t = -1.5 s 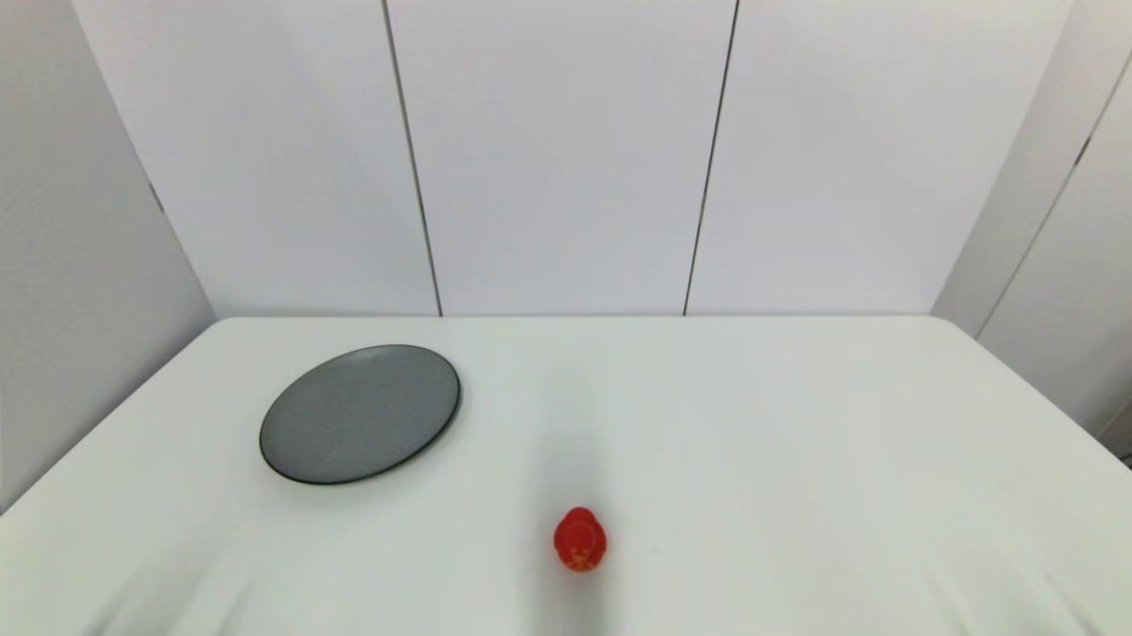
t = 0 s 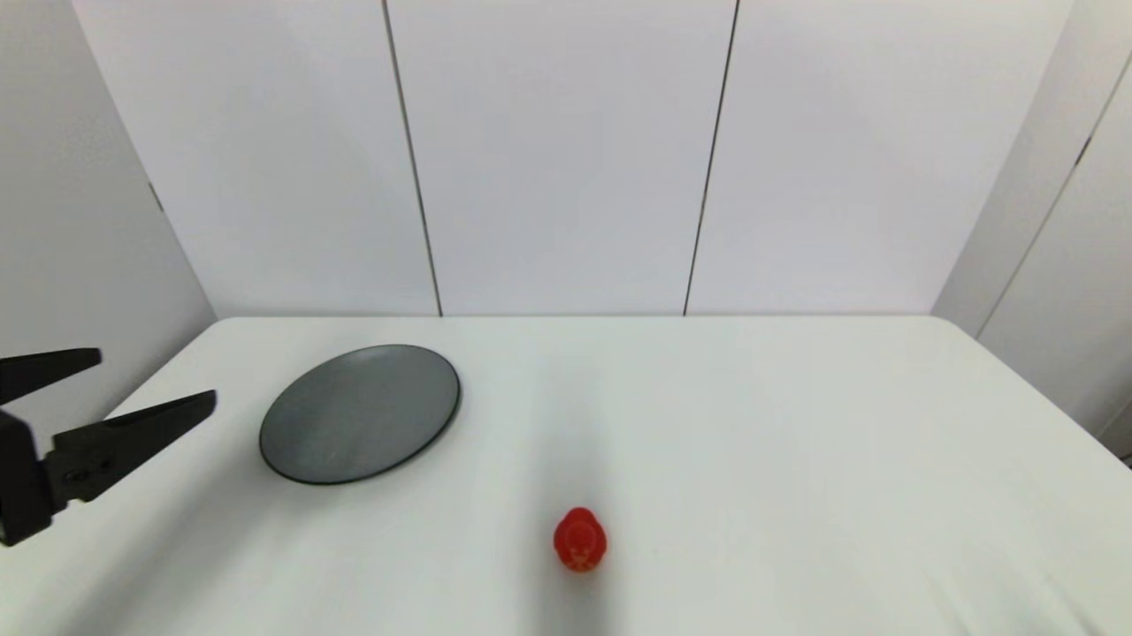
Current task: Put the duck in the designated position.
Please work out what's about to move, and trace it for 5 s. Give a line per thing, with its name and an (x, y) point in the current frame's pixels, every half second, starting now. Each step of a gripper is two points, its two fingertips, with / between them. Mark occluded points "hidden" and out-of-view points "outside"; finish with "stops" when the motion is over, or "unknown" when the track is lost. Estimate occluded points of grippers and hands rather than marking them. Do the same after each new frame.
robot's left gripper: (123, 349)/(232, 391) (331, 379)/(414, 445) (417, 390)/(499, 461) (445, 407)/(550, 446) (489, 450)/(600, 482) (504, 484)/(617, 522) (497, 489)/(613, 516) (514, 489)/(626, 519) (526, 499)/(633, 531) (529, 506)/(633, 538) (526, 509)/(630, 542)

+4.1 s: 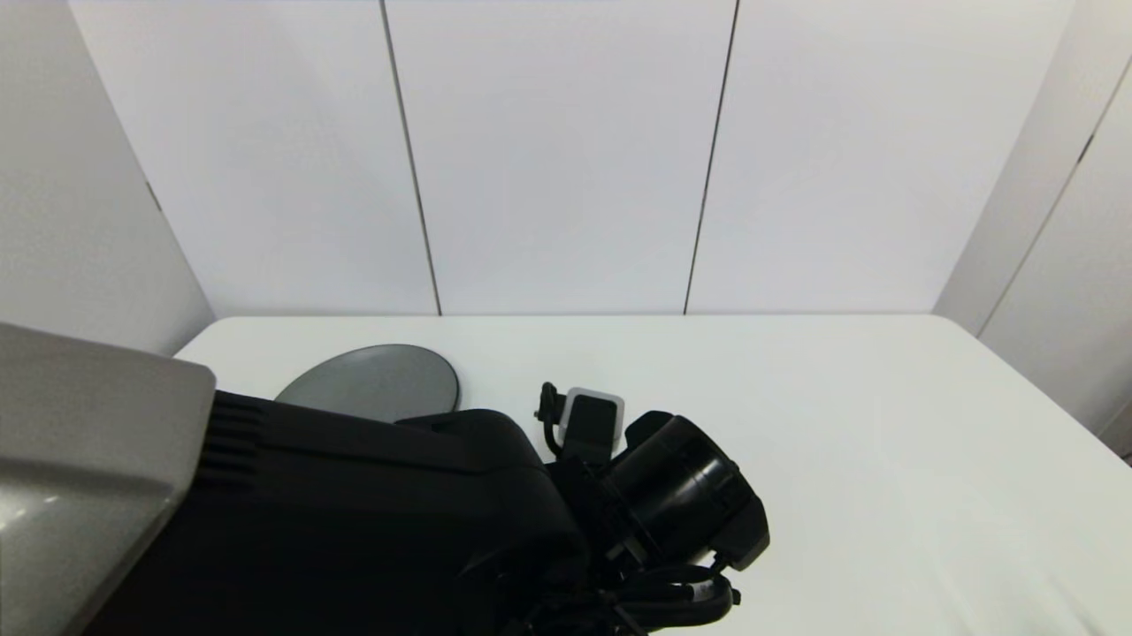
robot's left gripper: (528, 503)/(634, 535) (526, 508)/(630, 541) (526, 509)/(630, 542) (527, 511)/(631, 543) (512, 513)/(616, 536) (520, 512)/(624, 530) (526, 519)/(630, 534) (529, 529)/(632, 537) stops

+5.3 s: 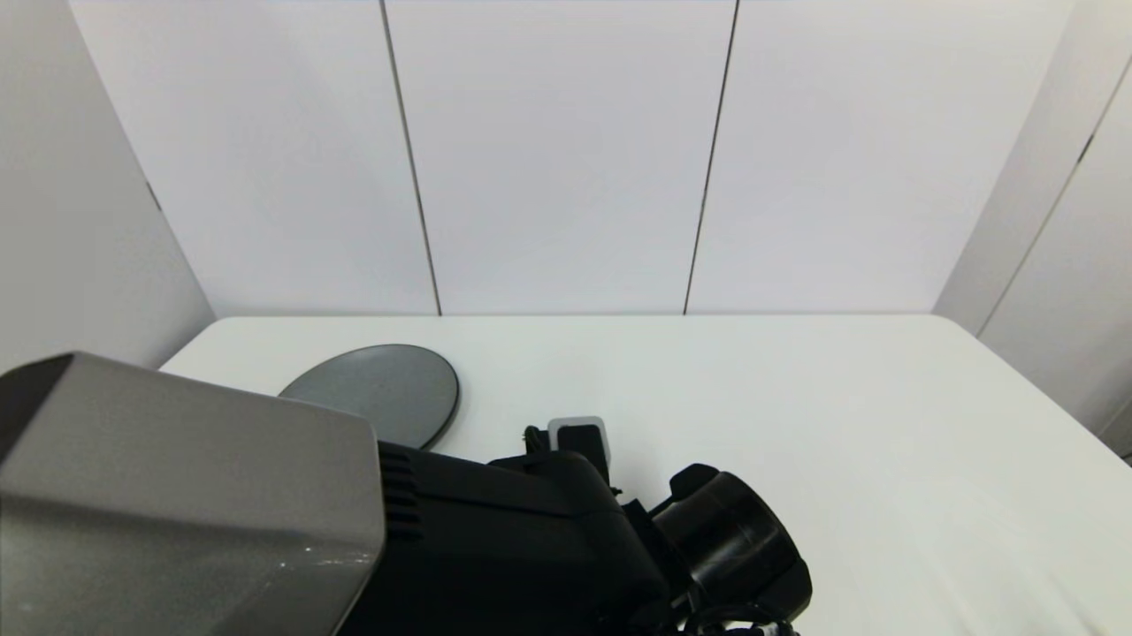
red rubber duck: hidden hidden hidden hidden hidden hidden hidden (293, 303) (334, 297) (349, 301) (364, 306)
robot's left gripper: (529, 537)/(635, 533) (547, 540)/(600, 539) (550, 525)/(590, 524) (478, 476)/(515, 478) (318, 427)/(355, 432) (240, 386)/(274, 388) (256, 332)/(283, 336) (281, 301)/(301, 310) (329, 294)/(343, 304) (362, 293)/(372, 304) (366, 304)/(374, 315)

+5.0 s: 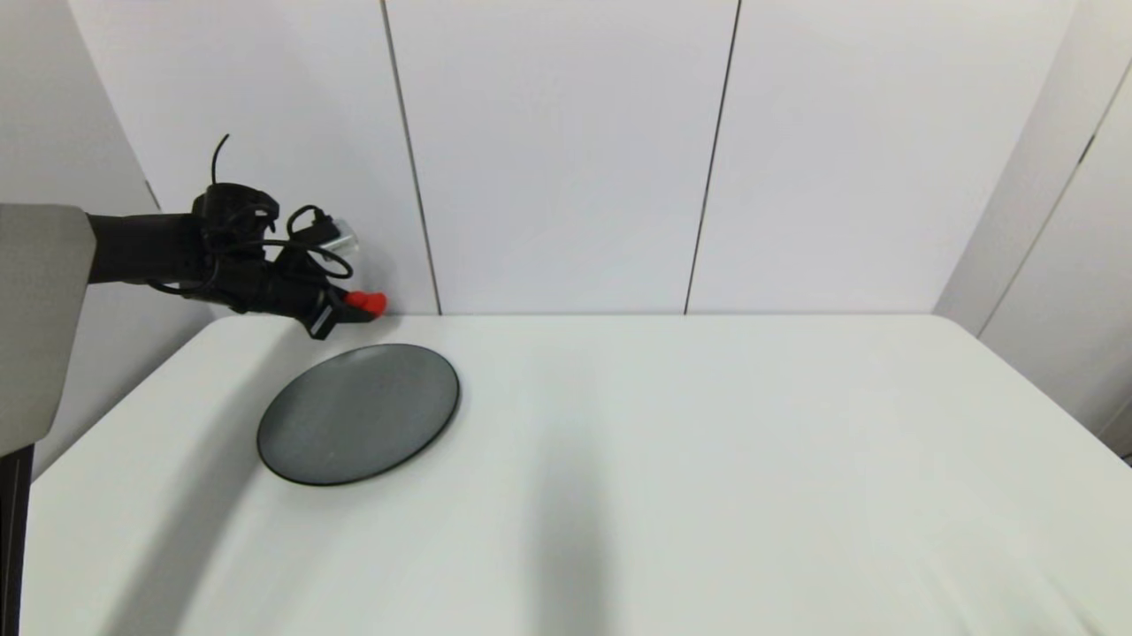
red rubber duck: (364, 306) (372, 315) (377, 320) (381, 322) (385, 325) (391, 327) (397, 329) stops
robot's left gripper: (366, 304)/(374, 315) (373, 313)/(380, 325) (379, 319)/(386, 330) (386, 321)/(392, 332) (386, 321)/(392, 332) (387, 318)/(396, 333) (381, 307)/(399, 338) (332, 263)/(359, 302) (243, 181)/(290, 228) (72, 162)/(167, 213) outside/(26, 321)

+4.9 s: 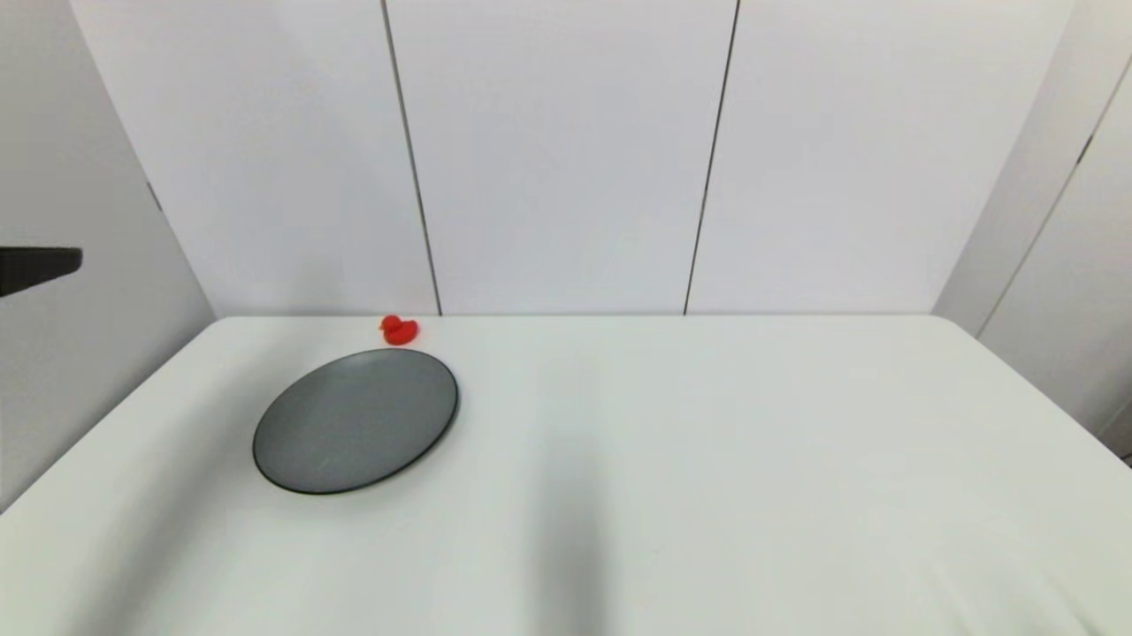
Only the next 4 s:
robot's left gripper: outside/(54, 275) outside outside/(14, 612) outside outside outside outside stops

